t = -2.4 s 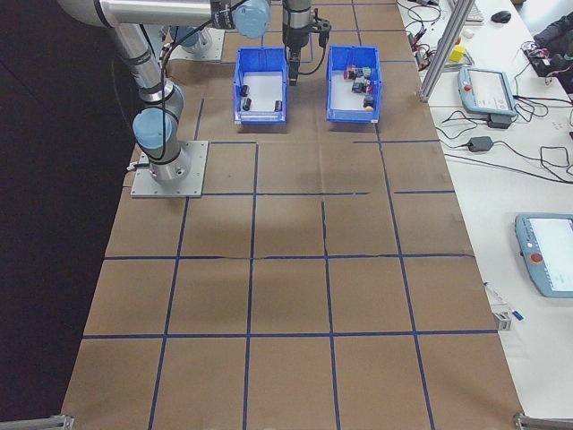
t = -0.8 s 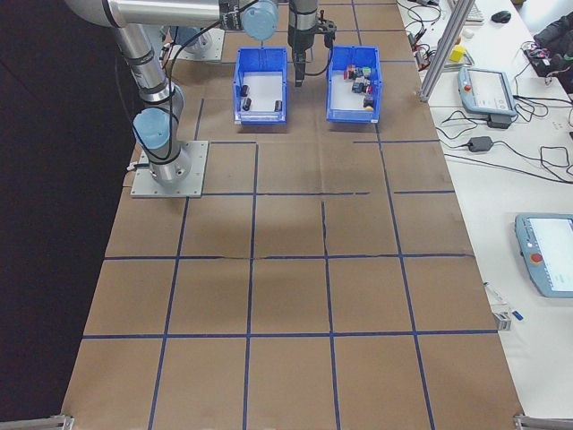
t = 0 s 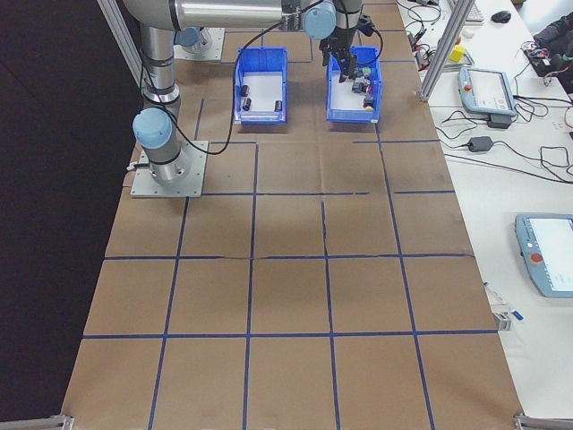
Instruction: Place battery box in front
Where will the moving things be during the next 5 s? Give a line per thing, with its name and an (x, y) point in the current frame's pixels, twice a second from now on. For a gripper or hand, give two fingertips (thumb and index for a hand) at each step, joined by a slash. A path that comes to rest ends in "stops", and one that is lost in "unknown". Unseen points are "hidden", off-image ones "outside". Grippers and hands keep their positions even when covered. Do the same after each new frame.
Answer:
blue bin with black batteries: (261, 85) (261, 85) (261, 85) (261, 85) (261, 85) (261, 85) (261, 85) (269, 77) (280, 67) (291, 57) (317, 48)
blue bin with colored push buttons: (354, 83) (354, 83) (354, 83) (354, 83) (354, 83) (353, 83) (353, 83) (364, 91) (377, 101) (390, 111) (381, 130)
robot's left gripper: outside (256, 0)/(274, 6) (238, 24)/(259, 28) (226, 44)/(247, 47) (226, 56)/(247, 58) (231, 68)/(251, 69) (238, 77)/(243, 77) (240, 77)/(240, 77) (249, 67)/(249, 67) (270, 49)/(270, 49) (292, 40)/(292, 40)
robot's right gripper: (326, 66)/(341, 82) (332, 59)/(354, 68) (331, 53)/(354, 57) (329, 59)/(350, 61) (324, 70)/(343, 73) (329, 75)/(333, 76) (331, 73)/(332, 73) (337, 67)/(338, 67) (351, 80)/(352, 81) (361, 100)/(363, 101) (352, 118)/(353, 118)

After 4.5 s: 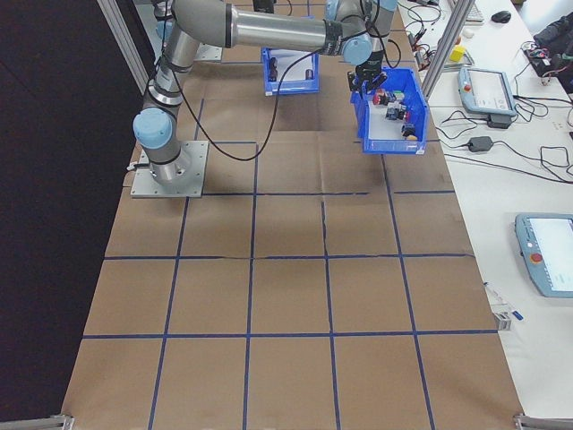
blue bin with black batteries: (290, 57) (316, 48) (334, 57) (351, 69) (361, 79) (358, 84) (356, 85) stops
blue bin with colored push buttons: (390, 110) (381, 129) (362, 135) (342, 140) (327, 143) (323, 143) (307, 143) (290, 142) (282, 126) (275, 112) (274, 105)
human hand: outside outside outside outside outside outside outside outside outside (535, 35)/(528, 32) (523, 30)/(515, 26)
robot's left gripper: (269, 49)/(269, 49) (292, 40)/(292, 40) (322, 44)/(322, 44) (340, 60)/(341, 60) (334, 74)/(337, 74) (329, 75)/(340, 75) (326, 71)/(346, 71) (320, 52)/(341, 53) (302, 2)/(319, 12) outside outside
robot's right gripper: (361, 100)/(363, 100) (352, 117)/(353, 117) (329, 125)/(330, 125) (304, 127)/(305, 127) (298, 127)/(299, 128) (292, 128)/(294, 128) (282, 129)/(283, 129) (265, 127)/(266, 127) (257, 114)/(259, 114) (251, 96)/(252, 96) (249, 84)/(251, 84)

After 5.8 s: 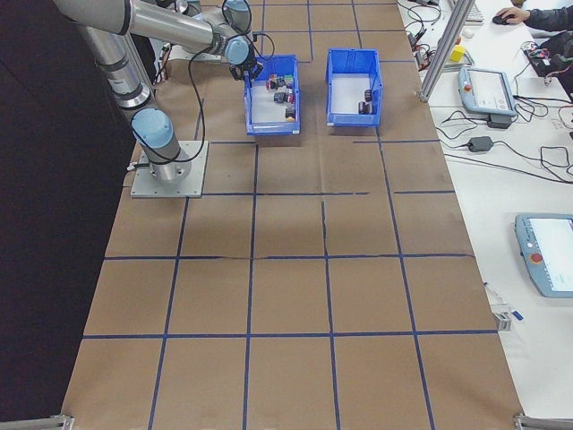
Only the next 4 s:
robot's right gripper: (248, 87)/(252, 87) (239, 84)/(261, 84) (243, 74)/(265, 74) (253, 72)/(276, 76) (279, 79)/(298, 88) (294, 78)/(300, 94) (297, 65)/(293, 83) stops

